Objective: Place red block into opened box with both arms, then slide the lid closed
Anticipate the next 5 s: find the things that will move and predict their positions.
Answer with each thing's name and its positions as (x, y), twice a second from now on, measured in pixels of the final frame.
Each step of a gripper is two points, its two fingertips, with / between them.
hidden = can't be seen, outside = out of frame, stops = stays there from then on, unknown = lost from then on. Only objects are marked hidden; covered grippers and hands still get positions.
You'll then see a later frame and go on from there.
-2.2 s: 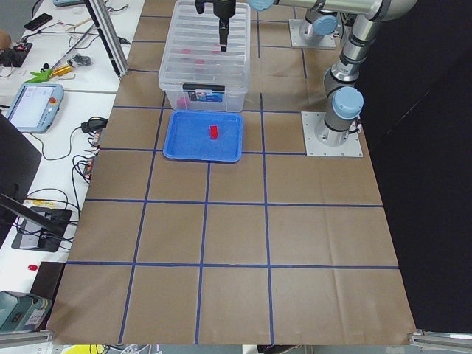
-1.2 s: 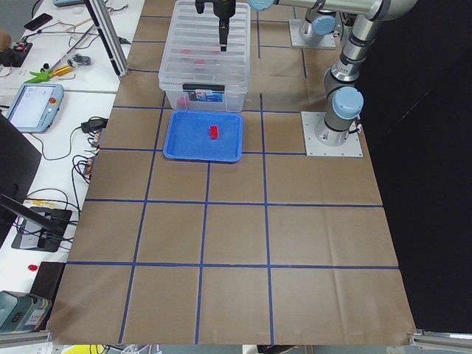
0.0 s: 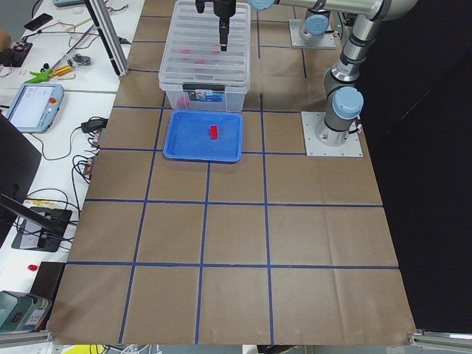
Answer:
clear plastic box lid: (208, 40) (208, 38) (209, 37) (209, 34) (210, 28) (210, 22) (211, 16) (212, 11) stops
robot's left gripper: (224, 51)/(225, 37) (224, 51)/(225, 37) (223, 52)/(224, 37) (222, 52)/(223, 38) (222, 52)/(224, 37) (221, 51)/(226, 37) (217, 63)/(228, 50) (210, 87)/(227, 76) (204, 106)/(224, 100) (203, 118)/(223, 115) (205, 128)/(223, 125)
robot's right gripper: (222, 3)/outside (224, 7)/outside (224, 8)/outside (224, 5)/outside (225, 0)/outside outside outside outside outside outside outside

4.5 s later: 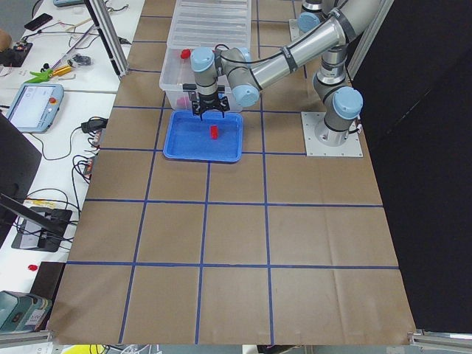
red block: (214, 132) (213, 132) (213, 132) (212, 125) (213, 101) (213, 78) hidden hidden hidden hidden hidden
robot's left gripper: (203, 119)/(223, 116) (205, 128)/(223, 125) (205, 132)/(222, 130) (209, 130)/(216, 130) (208, 114)/(216, 113) (210, 81)/(218, 80) (209, 61)/(217, 61) (210, 79)/(217, 78) (212, 93)/(219, 92) (211, 93)/(218, 92) (207, 69)/(226, 66)

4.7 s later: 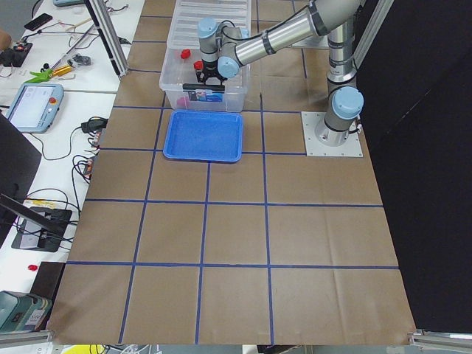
clear plastic box lid: (212, 11) (212, 11) (212, 11) (212, 11) (212, 11) (211, 12) (211, 14) (210, 19) (210, 24) (209, 30) (209, 34)
robot's left gripper: (208, 87)/(221, 86) (211, 55)/(231, 51) (219, 46)/(238, 38) (219, 45)/(229, 33) (221, 43)/(222, 29) stops
robot's right gripper: outside outside outside outside outside outside outside outside outside outside (222, 2)/outside

